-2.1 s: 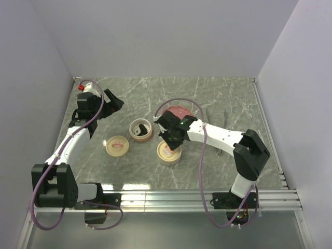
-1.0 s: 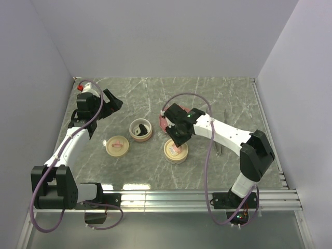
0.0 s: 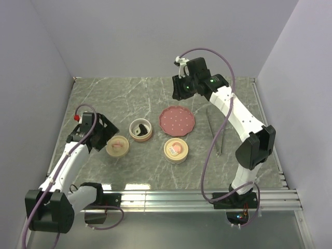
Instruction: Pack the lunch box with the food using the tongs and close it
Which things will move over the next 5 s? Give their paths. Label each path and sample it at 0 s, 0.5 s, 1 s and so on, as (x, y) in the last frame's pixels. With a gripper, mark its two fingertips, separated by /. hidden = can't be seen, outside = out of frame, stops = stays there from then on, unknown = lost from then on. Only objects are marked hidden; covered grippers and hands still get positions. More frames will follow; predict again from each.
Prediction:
beige lid with pink handle: (117, 146) (117, 146) (118, 146) (118, 140) (119, 134) (118, 108) (132, 112) (141, 121) (141, 125) stops
robot's left gripper: (106, 143)/(118, 131) (112, 150)/(122, 137) (116, 151)/(122, 142) (119, 144)/(121, 141) (120, 136)/(120, 135) (115, 110)/(115, 110) (139, 110)/(139, 110) (140, 122)/(140, 122) (141, 127)/(141, 127) (143, 128)/(143, 128) (140, 130)/(140, 130)
robot's right gripper: (173, 97)/(178, 95) (174, 95)/(178, 94) (175, 99)/(179, 98) (177, 99)/(181, 98) (178, 99)/(182, 98) (179, 99)/(183, 97) (182, 97)/(186, 96) (181, 100)/(186, 99) stops

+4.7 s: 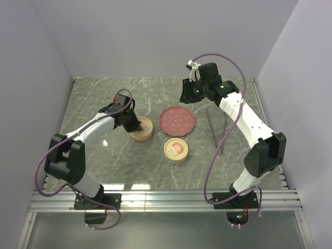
beige lid with pink handle: (141, 127) (140, 128) (140, 128) (140, 129) (139, 130) (139, 131) (139, 131) (139, 131) (139, 131) (139, 131) (142, 137)
round pink lunch box bowl with sushi: (141, 130) (140, 131) (140, 131) (140, 132) (139, 132) (139, 133) (139, 133) (139, 133) (139, 133) (139, 133) (142, 139)
robot's left gripper: (142, 129)/(142, 129) (140, 130)/(140, 130) (140, 131)/(140, 131) (139, 132)/(139, 132) (138, 132)/(139, 132) (131, 136)/(136, 131) (124, 128)/(129, 123) (121, 126)/(126, 121) (126, 111)/(131, 107) (132, 117)/(136, 114) (134, 129)/(138, 126)
robot's right gripper: (180, 100)/(185, 99) (180, 101)/(184, 100) (180, 101)/(184, 100) (178, 102)/(183, 101) (178, 102)/(182, 101) (177, 103)/(182, 101) (176, 104)/(180, 102) (157, 114)/(161, 112) (158, 112)/(162, 110) (159, 104)/(163, 103) (160, 104)/(165, 102)

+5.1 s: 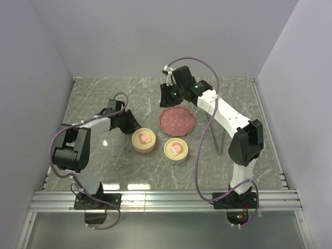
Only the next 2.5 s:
beige lid with pink handle: (144, 139) (148, 149) (149, 151) stops
round pink lunch box bowl with sushi: (144, 142) (148, 151) (149, 153) stops
robot's left gripper: (137, 131)/(142, 128) (142, 140)/(146, 138) (148, 139)/(153, 137) (126, 115)/(135, 110) (94, 95)/(106, 86) (89, 89)/(103, 79)
robot's right gripper: (161, 105)/(165, 104) (166, 110)/(170, 109) (169, 110)/(173, 109) (190, 98)/(195, 98) (226, 97)/(232, 98) (230, 92)/(235, 93)

